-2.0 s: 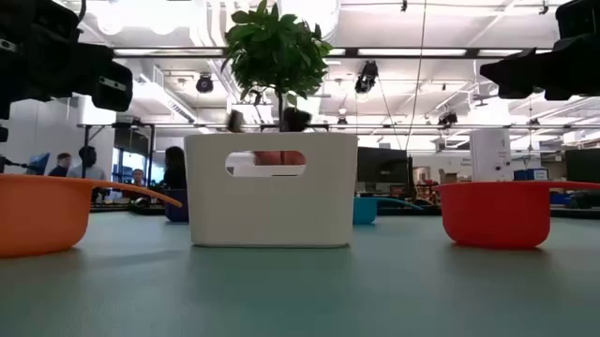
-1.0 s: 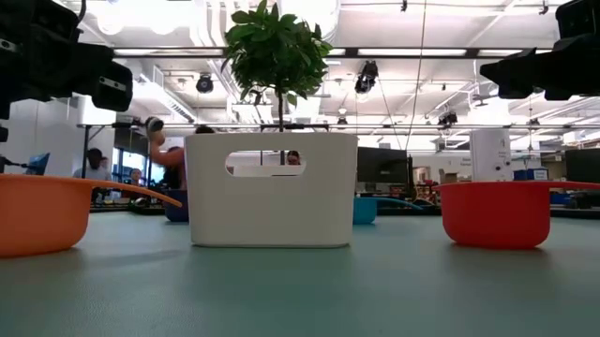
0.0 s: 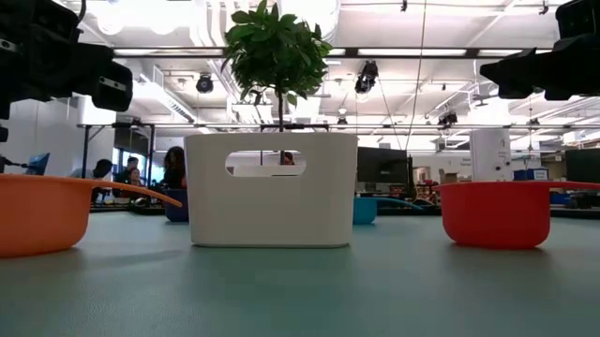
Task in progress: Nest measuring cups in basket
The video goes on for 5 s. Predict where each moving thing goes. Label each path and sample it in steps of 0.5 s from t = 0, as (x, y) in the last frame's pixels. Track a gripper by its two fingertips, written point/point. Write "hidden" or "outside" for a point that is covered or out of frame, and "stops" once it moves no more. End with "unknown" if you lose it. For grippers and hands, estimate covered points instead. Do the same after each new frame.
robot's left gripper: (110, 55)/(110, 55) (111, 55)/(111, 55) (106, 1)/(106, 1) outside outside outside stops
robot's right gripper: (492, 91)/(477, 92) (489, 81)/(475, 83) (487, 16)/(474, 32) (468, 38)/(463, 50) (458, 44)/(456, 49) (396, 25)/(396, 25) (315, 22)/(315, 22) (232, 27)/(232, 27) (170, 60)/(170, 60) (127, 102)/(127, 102) (97, 121)/(109, 127)

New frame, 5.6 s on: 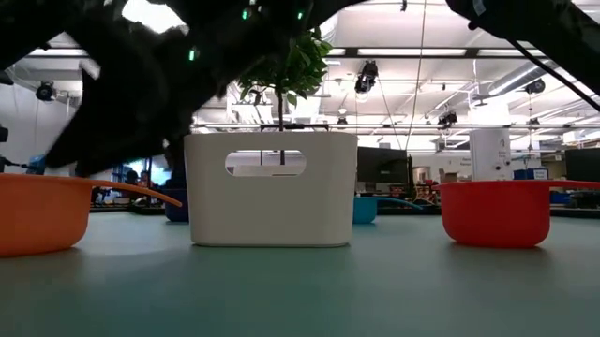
orange measuring cup: (43, 213) (46, 209) (44, 174) (79, 133) (183, 142) (192, 153) (194, 168) (192, 185) (190, 198) stops
robot's left gripper: outside outside outside outside outside outside outside outside outside (173, 43)/(173, 43) (220, 130)/(220, 130)
robot's right gripper: (89, 158)/(110, 165) (90, 169)/(104, 173) (86, 146)/(86, 146) (125, 70)/(125, 70) (201, 113)/(201, 113) (208, 121)/(208, 121) (214, 132)/(214, 132) (211, 133)/(213, 131) (206, 76)/(208, 75) outside outside

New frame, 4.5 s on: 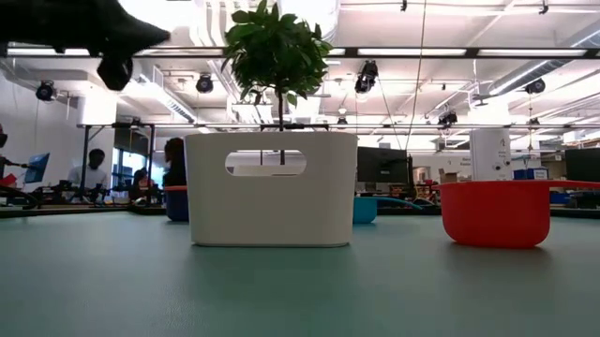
robot's left gripper: (173, 43)/(173, 43) (220, 130)/(220, 130) (236, 186)/(236, 186) (234, 193)/(234, 193) (228, 189)/(228, 189) (223, 180)/(223, 180) (227, 148)/(227, 148) (220, 167)/(220, 167) (225, 189)/(225, 189) (205, 184)/(205, 184) (209, 162)/(209, 162)

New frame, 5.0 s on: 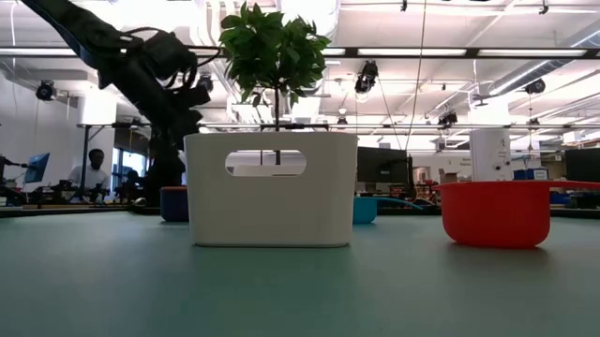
red measuring cup: (499, 213) (499, 213) (499, 213) (499, 213) (499, 213) (499, 213) (499, 213) (499, 213) (499, 207) (499, 197) (500, 187)
robot's left gripper: (209, 162)/(209, 162) (208, 190)/(208, 190) (192, 186)/(192, 186) (200, 163)/(200, 163) (211, 130)/(211, 130) (204, 114)/(204, 114) (207, 80)/(207, 80) (195, 34)/(195, 34) (197, 20)/(197, 20) (197, 15)/(197, 15) (197, 14)/(197, 14)
robot's right gripper: outside outside outside outside outside (367, 33)/(367, 33) (407, 99)/(407, 99) (443, 80)/(443, 81) (523, 106)/(502, 123) (506, 174)/(484, 175) (500, 187)/(499, 187)

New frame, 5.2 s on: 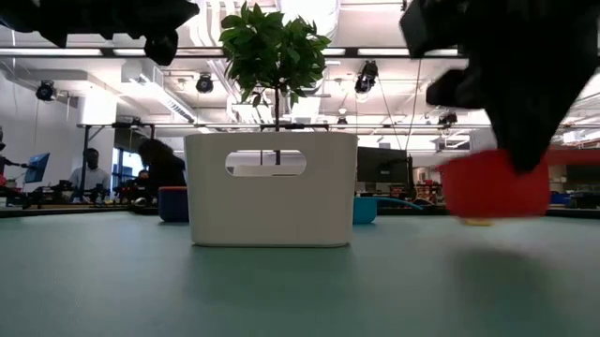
robot's left gripper: (198, 10)/(198, 10) outside outside outside outside outside outside outside outside outside outside
robot's right gripper: (513, 150)/(513, 150) outside outside outside outside outside outside outside outside outside outside

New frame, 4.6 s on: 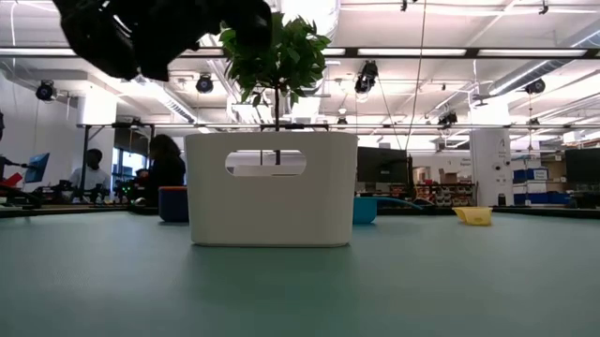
red measuring cup: hidden hidden hidden hidden hidden hidden (250, 46) (210, 117) (190, 147) (190, 158) (190, 166)
robot's left gripper: outside outside outside outside outside outside (241, 59)/(241, 59) (173, 112)/(173, 112) (157, 130)/(157, 130) (153, 146)/(153, 147) (154, 148)/(153, 153)

